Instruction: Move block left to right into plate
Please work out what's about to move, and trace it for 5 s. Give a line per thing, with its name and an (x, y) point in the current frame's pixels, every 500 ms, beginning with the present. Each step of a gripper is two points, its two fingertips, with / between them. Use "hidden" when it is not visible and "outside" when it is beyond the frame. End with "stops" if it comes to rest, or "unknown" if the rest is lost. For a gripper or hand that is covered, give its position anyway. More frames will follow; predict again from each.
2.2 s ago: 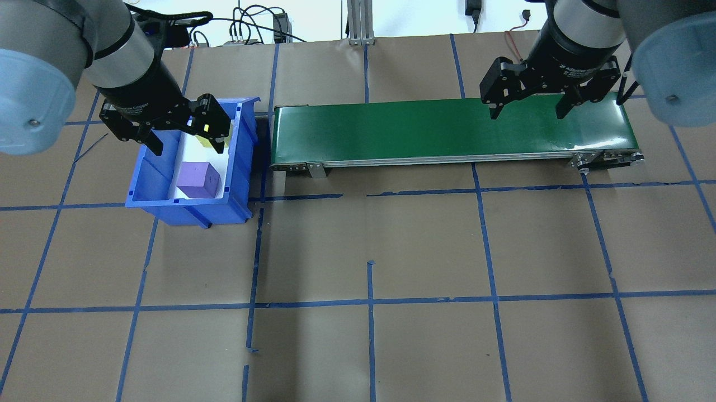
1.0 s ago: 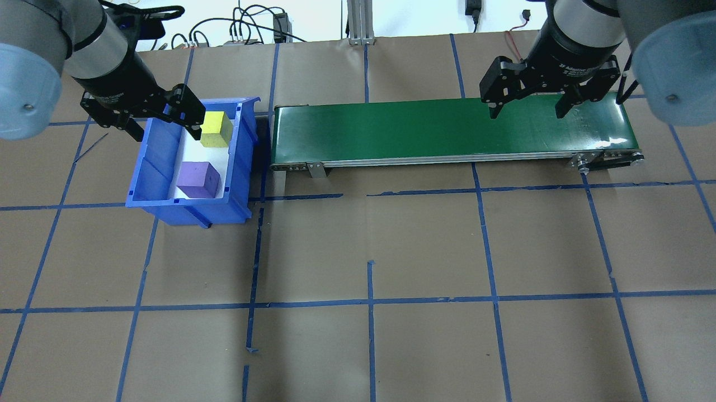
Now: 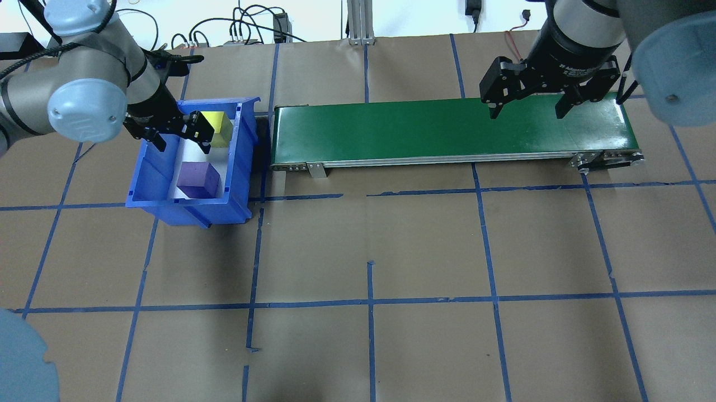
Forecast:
purple block: (198, 180) (198, 180) (198, 180) (196, 172) (194, 141) (247, 112) (309, 110) (320, 120) (323, 123) (334, 121) (348, 120)
robot's left gripper: (166, 148)/(207, 150) (178, 162)/(217, 164) (188, 175)/(215, 177) (193, 176)/(206, 177) (186, 139)/(201, 139) (243, 106)/(259, 104) (306, 107)/(320, 104) (304, 119)/(339, 113) (290, 116)/(329, 112) (263, 94)/(303, 88) (208, 91)/(248, 85)

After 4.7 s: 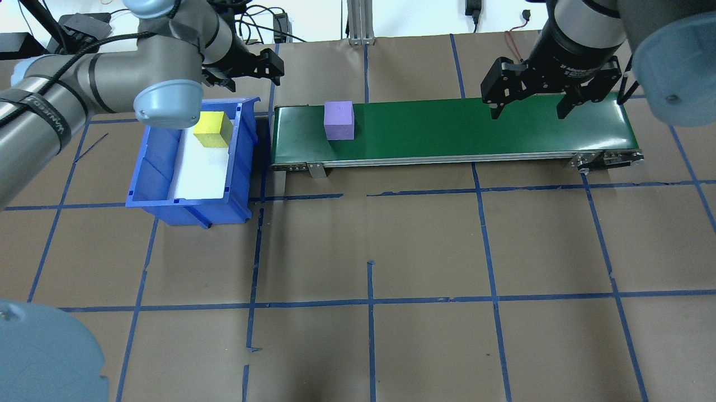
purple block: (339, 121) (354, 119) (368, 119) (383, 118) (397, 118) (411, 117) (426, 117) (439, 116) (453, 116) (467, 115) (482, 115)
robot's left gripper: (238, 88)/(279, 82) (198, 96)/(238, 91) (191, 109)/(230, 106) (187, 117)/(226, 114) (193, 123)/(230, 122) (198, 128)/(234, 128) (187, 125)/(223, 125) (186, 128)/(222, 127) (186, 126)/(222, 126) (191, 129)/(225, 129) (210, 133)/(221, 132)
robot's right gripper: (496, 113)/(557, 113) (503, 105)/(563, 107) (528, 80)/(582, 80) (552, 94)/(593, 97) (559, 105)/(596, 108) (558, 103)/(596, 107) (558, 104)/(595, 108) (557, 106)/(594, 110) (556, 106)/(593, 110) (551, 105)/(588, 109) (550, 105)/(587, 110)

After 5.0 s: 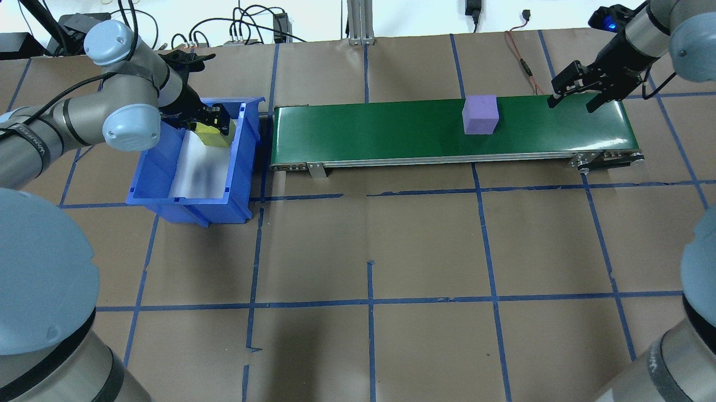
purple block: (481, 115) (495, 114) (509, 114) (524, 113) (538, 112) (553, 112) (563, 112) (571, 112) (610, 106) hidden hidden
yellow block: (216, 130) (207, 105) (235, 76) (305, 103) (315, 116) (328, 118) (342, 118) (357, 117) (373, 117) (386, 117) (401, 116)
robot's left gripper: (210, 133)/(221, 132) (201, 111)/(213, 111) (227, 75)/(241, 75) (296, 103)/(312, 103) (296, 116)/(334, 116) (277, 101)/(318, 102) (209, 103)/(252, 103) (174, 131)/(216, 130) (165, 138)/(208, 137) (164, 158)/(206, 156) (158, 167)/(200, 164)
robot's right gripper: (550, 105)/(587, 110) (550, 105)/(586, 109) (550, 102)/(587, 110) (548, 98)/(585, 107) (544, 95)/(580, 103) (542, 98)/(577, 106) (543, 106)/(573, 112) (563, 117)/(567, 117) (600, 110)/(605, 110) (697, 138)/(703, 138) outside

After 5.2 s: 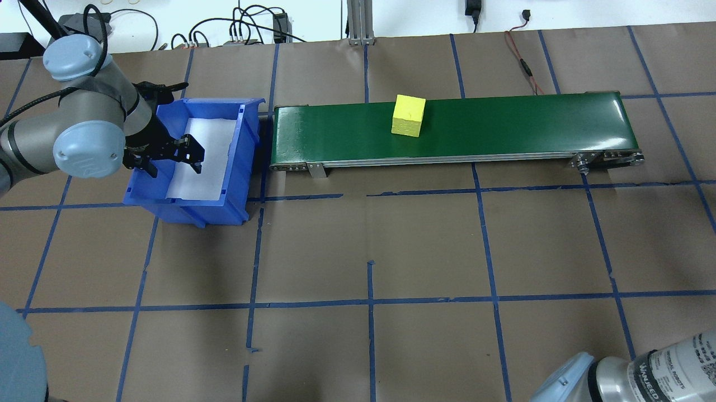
yellow block: (408, 115) (423, 115) (437, 114) (453, 114) (467, 113) (482, 112) (497, 111) (513, 111) (527, 111) (538, 109) (548, 106)
robot's left gripper: (157, 172)/(198, 169) (158, 158)/(198, 153) (161, 126)/(202, 119) (174, 113)/(212, 106) (179, 111)/(216, 105) (177, 111)/(214, 105) (170, 110)/(208, 105) (166, 109)/(204, 106) stops
robot's right gripper: outside outside outside (713, 148)/outside (602, 116)/(640, 118) (557, 111)/(594, 118) (551, 107)/(588, 114) (549, 105)/(586, 113) (539, 101)/(576, 110) stops

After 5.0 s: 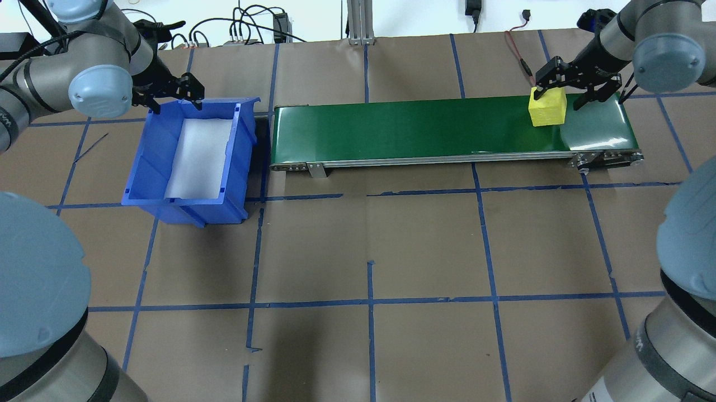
yellow block: (547, 106) (556, 105) (564, 108) (628, 113) (715, 150) hidden hidden hidden hidden hidden hidden
robot's left gripper: (160, 110)/(199, 106) (157, 110)/(196, 106) (154, 110)/(193, 107) (141, 91)/(183, 87) (120, 84)/(170, 81) (133, 104)/(188, 102) (191, 116)/(248, 114) (176, 113)/(233, 111) stops
robot's right gripper: (536, 97)/(573, 107) (541, 106)/(559, 111) (549, 111)/(560, 114) (596, 109)/(609, 110) outside outside outside outside outside outside (659, 133)/outside

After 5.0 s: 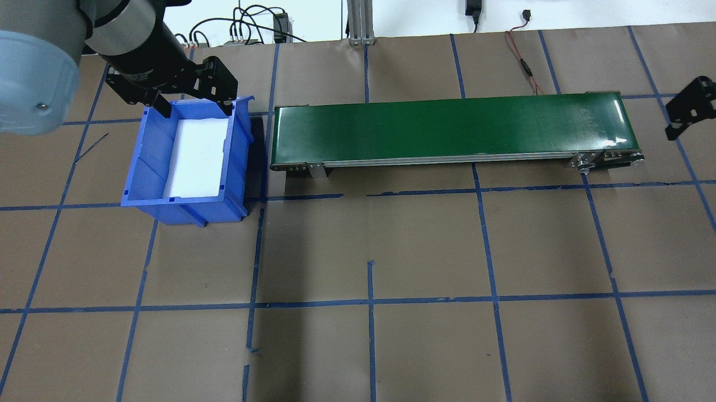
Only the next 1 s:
robot's right gripper: (668, 135)/outside (544, 117)/(610, 125) (511, 115)/(577, 124)

